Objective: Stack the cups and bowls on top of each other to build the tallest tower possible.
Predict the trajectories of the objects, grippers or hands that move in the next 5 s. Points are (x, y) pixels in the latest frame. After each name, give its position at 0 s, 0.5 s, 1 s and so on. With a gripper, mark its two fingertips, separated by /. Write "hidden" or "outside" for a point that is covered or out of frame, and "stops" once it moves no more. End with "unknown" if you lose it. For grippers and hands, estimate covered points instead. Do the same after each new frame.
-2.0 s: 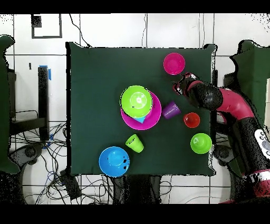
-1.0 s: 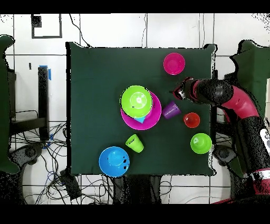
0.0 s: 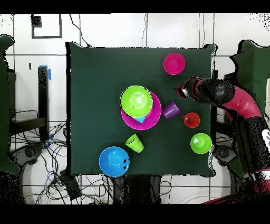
gripper: (177, 88)/(183, 83) (183, 84)/(189, 79) (188, 83)/(195, 78) (181, 95)/(189, 91) (179, 111)/(187, 108) (180, 117)/(188, 114) (174, 116)/(181, 112) (192, 111)/(201, 108) (223, 87)/(235, 84) (238, 73)/(251, 70) (185, 101)/(192, 98)

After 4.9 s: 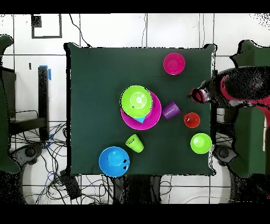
gripper: (193, 95)/(201, 91) (173, 109)/(178, 106) (170, 109)/(176, 107) (170, 104)/(176, 103) (186, 88)/(193, 87) (219, 66)/(229, 63) (216, 52)/(226, 49) (189, 66)/(197, 64) (180, 74)/(188, 74) (187, 77)/(195, 78) (188, 80)/(195, 82)

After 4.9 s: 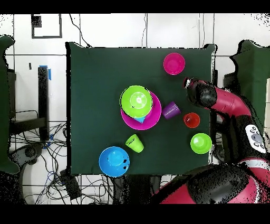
gripper: (189, 79)/(196, 81) (186, 81)/(193, 82) (185, 80)/(192, 82) (189, 77)/(197, 79) (192, 72)/(200, 74) (184, 62)/(192, 64) (177, 61)/(184, 64) (180, 60)/(186, 64) (184, 64)/(190, 68) (185, 61)/(192, 66) (186, 60)/(193, 64)

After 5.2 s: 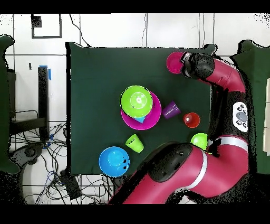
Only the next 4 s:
gripper: (187, 57)/(194, 61) (186, 50)/(193, 54) (185, 50)/(191, 55) (181, 55)/(187, 59) (179, 53)/(186, 58) (179, 53)/(185, 57) (179, 52)/(186, 57) (182, 52)/(188, 57) (184, 54)/(190, 58)

